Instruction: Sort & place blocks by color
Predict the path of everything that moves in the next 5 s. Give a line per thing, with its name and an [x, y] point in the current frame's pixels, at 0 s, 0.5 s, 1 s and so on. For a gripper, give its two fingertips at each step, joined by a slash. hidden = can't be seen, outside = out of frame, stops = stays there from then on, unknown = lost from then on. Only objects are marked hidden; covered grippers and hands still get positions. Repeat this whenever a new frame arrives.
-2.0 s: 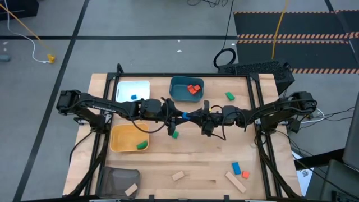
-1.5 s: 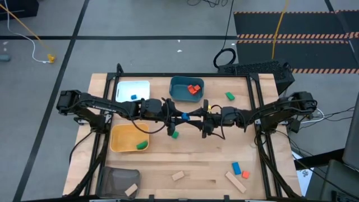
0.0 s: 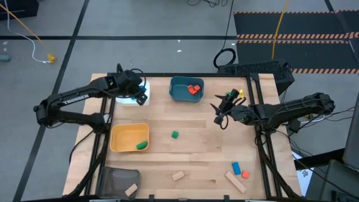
small blue cube: [142, 89] hidden hidden hidden hidden [141, 100] stops
robot's left gripper: [141, 88]/[144, 91] [134, 92]/[137, 95] [129, 92]/[136, 95] [146, 90]/[151, 94] [162, 111]/[164, 115] [171, 126]/[174, 130] [172, 134]/[176, 138] [171, 131]/[177, 136] stops

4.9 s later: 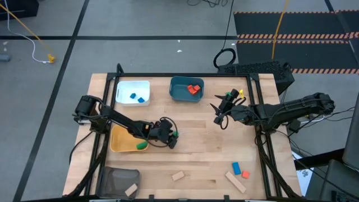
green cube: [175, 135] [177, 135] [176, 134] [178, 130] [169, 129] [158, 131] hidden [123, 135] [126, 136] stops
robot's left gripper: [173, 131]/[178, 137] [175, 131]/[180, 137] [175, 132]/[177, 136] [181, 127]/[183, 131] [174, 124]/[176, 128] [150, 134]/[153, 137] [126, 132]/[130, 134] [122, 132]/[127, 135] [123, 128]/[129, 131] [147, 126]/[152, 130] [164, 119]/[166, 125]

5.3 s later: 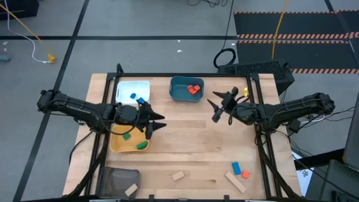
green rectangular block: hidden hidden hidden hidden hidden hidden [230, 96] [230, 96] [228, 92] [214, 93] [202, 104]
robot's left gripper: [165, 118]/[167, 124] [165, 118]/[166, 124] [164, 118]/[166, 125] [164, 118]/[166, 125] [164, 118]/[165, 125] [163, 118]/[165, 125] [163, 118]/[165, 125] [163, 118]/[165, 125] [165, 119]/[167, 126] [176, 120]/[178, 128] [179, 119]/[180, 128]
robot's right gripper: [208, 99]/[213, 92] [208, 97]/[214, 91] [209, 95]/[215, 89] [218, 84]/[224, 81] [224, 94]/[230, 92] [226, 98]/[232, 95] [229, 98]/[235, 96] [227, 99]/[231, 97] [227, 98]/[230, 96] [213, 92]/[214, 90] [200, 108]/[199, 104]

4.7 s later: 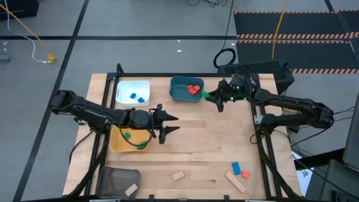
green rectangular block: [205, 95] [200, 111] [198, 113] [197, 113] [196, 113] [193, 115] [190, 116] [187, 117] [187, 115] [187, 115] [187, 112]
robot's left gripper: [179, 119]/[180, 127] [179, 119]/[180, 128] [180, 118]/[181, 125] [178, 113]/[181, 116] [183, 109]/[186, 112] [186, 112]/[189, 114] [185, 113]/[188, 115] [184, 114]/[187, 116] [186, 114]/[187, 115] stops
robot's right gripper: [205, 98]/[206, 95] [198, 115]/[197, 111] [195, 124]/[193, 119] [195, 112]/[195, 107] [196, 114]/[197, 109] [193, 118]/[193, 114] [189, 117]/[190, 112] [185, 118]/[186, 114] [185, 117]/[186, 112] [186, 116]/[186, 110] [193, 117]/[194, 109]

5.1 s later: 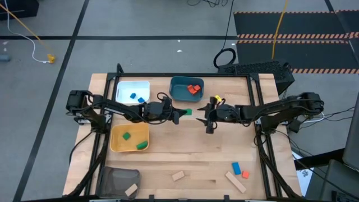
green rectangular block: [187, 112] [184, 126] [164, 147] [142, 148] hidden hidden hidden [132, 136] stops
robot's left gripper: [186, 111]/[186, 112] [185, 126]/[186, 127] [164, 147]/[164, 148] [138, 145]/[139, 146] [133, 136]/[135, 138] [133, 133]/[138, 137] [152, 130]/[155, 135] [157, 123]/[159, 129] [157, 119]/[160, 125] [157, 121]/[159, 127] [157, 122]/[159, 129]
robot's right gripper: [196, 117]/[197, 109] [208, 121]/[211, 115] [212, 138]/[214, 135] [217, 151]/[219, 147] [220, 153]/[222, 150] [219, 152]/[221, 149] [223, 162]/[226, 160] [225, 172]/[228, 171] [235, 164]/[239, 163] [232, 166]/[236, 163] [231, 169]/[238, 164]

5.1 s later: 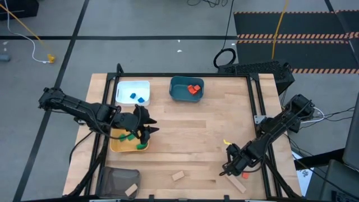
blue rectangular block: hidden hidden hidden [232, 165] [209, 145] [201, 128] [197, 113] [194, 101] [191, 99] [187, 98] [186, 99]
robot's left gripper: [157, 122]/[159, 129] [156, 123]/[158, 130] [156, 123]/[158, 130] [156, 123]/[158, 130] [167, 124]/[168, 131] [181, 124]/[182, 132] [182, 110]/[185, 118] [185, 101]/[189, 109] [187, 97]/[191, 105] [187, 96]/[191, 104] [188, 100]/[189, 102]
robot's right gripper: [232, 169]/[238, 165] [231, 169]/[238, 166] [234, 167]/[239, 164] [231, 166]/[234, 164] [208, 147]/[210, 144] [196, 121]/[198, 117] [195, 107]/[198, 103] [195, 101]/[197, 98] [192, 98]/[194, 95] [187, 101]/[189, 98] [186, 103]/[188, 99]

